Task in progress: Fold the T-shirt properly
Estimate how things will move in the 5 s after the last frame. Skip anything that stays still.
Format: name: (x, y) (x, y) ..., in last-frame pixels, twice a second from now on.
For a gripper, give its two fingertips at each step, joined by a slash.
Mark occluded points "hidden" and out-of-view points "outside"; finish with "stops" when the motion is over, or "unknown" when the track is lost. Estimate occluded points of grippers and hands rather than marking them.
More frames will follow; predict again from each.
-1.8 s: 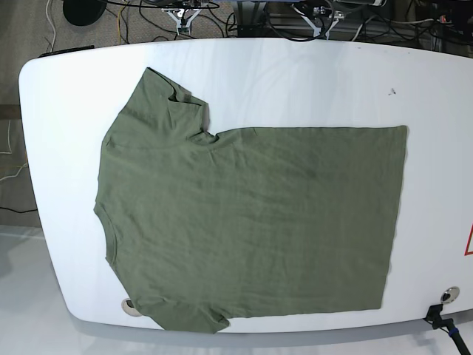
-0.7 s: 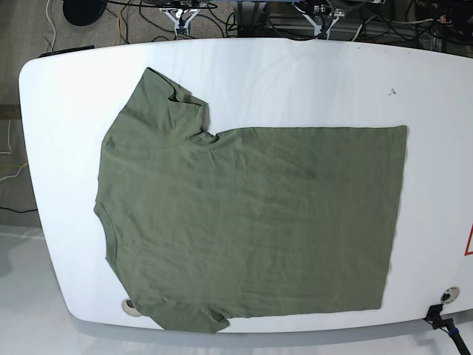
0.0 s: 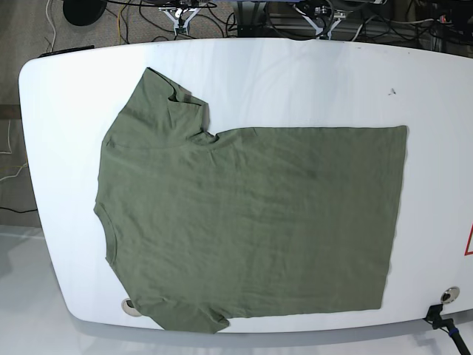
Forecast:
robot's left gripper: (317, 17)/(316, 17) (317, 19)/(317, 19) (317, 18)/(317, 18) (317, 20)/(316, 20) (317, 18)/(316, 18) (335, 2)/(334, 2) outside outside outside outside (414, 30)/(413, 30)
robot's right gripper: (188, 6)/(188, 6) (188, 8)/(188, 8) (188, 6)/(188, 6) (188, 9)/(188, 9) (188, 8)/(188, 8) (187, 5)/(186, 5) outside outside outside outside (118, 7)/(118, 7)

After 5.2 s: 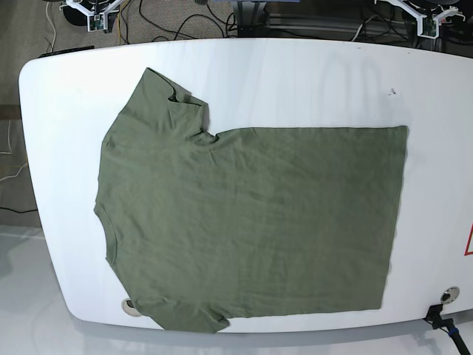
robot's left gripper: (417, 51)/(416, 51) (419, 88)/(411, 87) (442, 110)/(430, 111) (437, 132)/(424, 134) (430, 143)/(417, 145) (432, 147)/(420, 150) (423, 154)/(411, 157) (448, 134)/(429, 143) (435, 111)/(422, 118) (416, 122)/(402, 127) (420, 122)/(405, 126)
robot's right gripper: (106, 35)/(105, 35) (107, 94)/(106, 94) (114, 127)/(108, 127) (102, 118)/(94, 118) (84, 117)/(73, 115) (99, 132)/(87, 131) (102, 136)/(91, 135) (109, 128)/(98, 127) (114, 122)/(104, 122) (119, 119)/(109, 119) (121, 115)/(110, 115)

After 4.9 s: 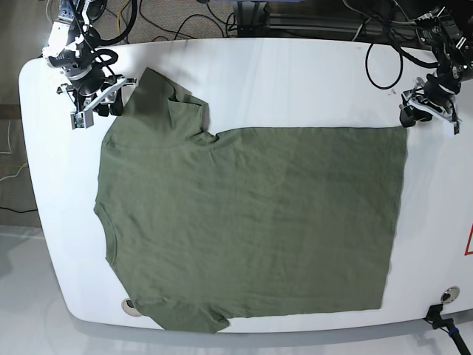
olive green T-shirt: (241, 213) (241, 213) (241, 213) (241, 213) (241, 213) (240, 213) (240, 213) (241, 208) (243, 204) (244, 202) (246, 201)
robot's left gripper: (423, 123)/(408, 128) (416, 128)/(404, 134) (412, 138)/(401, 145) (402, 141)/(393, 146) (395, 143)/(393, 144) (393, 143)/(393, 143) (394, 141)/(394, 141) (393, 137)/(393, 137) (389, 117)/(388, 118) (392, 116)/(392, 116) (399, 121)/(399, 121)
robot's right gripper: (120, 116)/(110, 116) (127, 114)/(111, 114) (128, 114)/(112, 115) (127, 114)/(111, 114) (127, 115)/(111, 115) (125, 118)/(110, 115) (118, 127)/(110, 126) (101, 116)/(101, 116) stops

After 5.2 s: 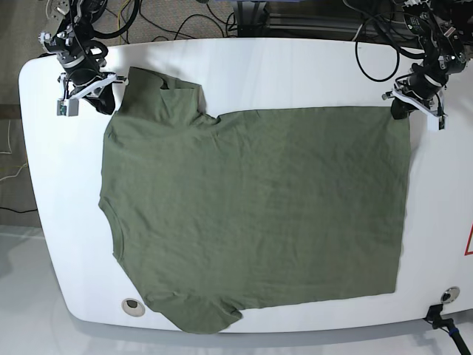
olive green T-shirt: (247, 201) (248, 202) (248, 202) (248, 202) (248, 201) (249, 196) (248, 194) (248, 194) (245, 184) (242, 174) (242, 180)
robot's left gripper: (399, 121)/(399, 121) (403, 125)/(402, 125) (402, 125)/(402, 125) (402, 125)/(401, 125) (402, 125)/(401, 125) (405, 117)/(404, 117) (407, 137)/(406, 137) (399, 147)/(398, 147) (394, 94)/(393, 94) (402, 88)/(401, 88) (401, 137)/(400, 137)
robot's right gripper: (110, 115)/(109, 115) (132, 107)/(114, 103) (138, 92)/(123, 87) (157, 96)/(141, 92) (151, 97)/(151, 97) (149, 79)/(149, 79) (141, 109)/(141, 109) (140, 121)/(139, 121) (144, 78)/(143, 78) (142, 53)/(141, 53) (136, 108)/(136, 108)

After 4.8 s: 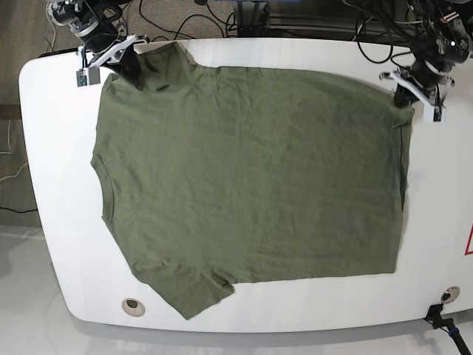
olive green T-shirt: (241, 172) (243, 188) (245, 204) (245, 212) (245, 215) (244, 218) (241, 218) (238, 218) stops
robot's left gripper: (402, 107)/(401, 107) (405, 162)/(404, 162) (411, 181)/(410, 181) (410, 195)/(410, 195) (401, 205)/(400, 205) (402, 211)/(401, 211) (415, 210)/(410, 211) (431, 200)/(408, 204) (430, 185)/(402, 181) (424, 171)/(396, 166) (424, 171)/(396, 166)
robot's right gripper: (137, 81)/(136, 81) (129, 131)/(129, 131) (127, 159)/(127, 159) (121, 190)/(121, 190) (123, 203)/(123, 203) (122, 207)/(121, 207) (123, 196)/(123, 196) (117, 195)/(90, 192) (110, 155)/(81, 156) (113, 149)/(86, 149) (102, 149)/(100, 149)

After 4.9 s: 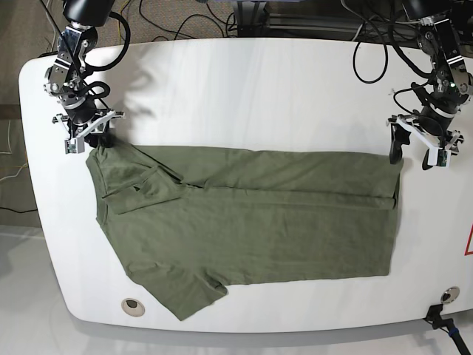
olive green T-shirt: (236, 217) (236, 216) (236, 216) (236, 216) (236, 216) (241, 195) (247, 170) (244, 134) stops
robot's left gripper: (424, 171)/(396, 166) (430, 171)/(402, 167) (418, 166)/(393, 165) (405, 173)/(380, 172) (402, 174)/(378, 174) (389, 166)/(388, 166) (403, 119)/(402, 119) (405, 80)/(404, 80) (405, 84)/(404, 84) (415, 84)/(399, 78) (437, 127)/(420, 122)
robot's right gripper: (105, 149)/(96, 149) (102, 149)/(101, 149) (105, 149)/(104, 149) (108, 149)/(106, 149) (109, 148)/(108, 148) (110, 142)/(108, 142) (114, 93)/(113, 94) (101, 59)/(99, 60) (101, 61)/(99, 61) (105, 61)/(95, 62) (103, 97)/(93, 98)

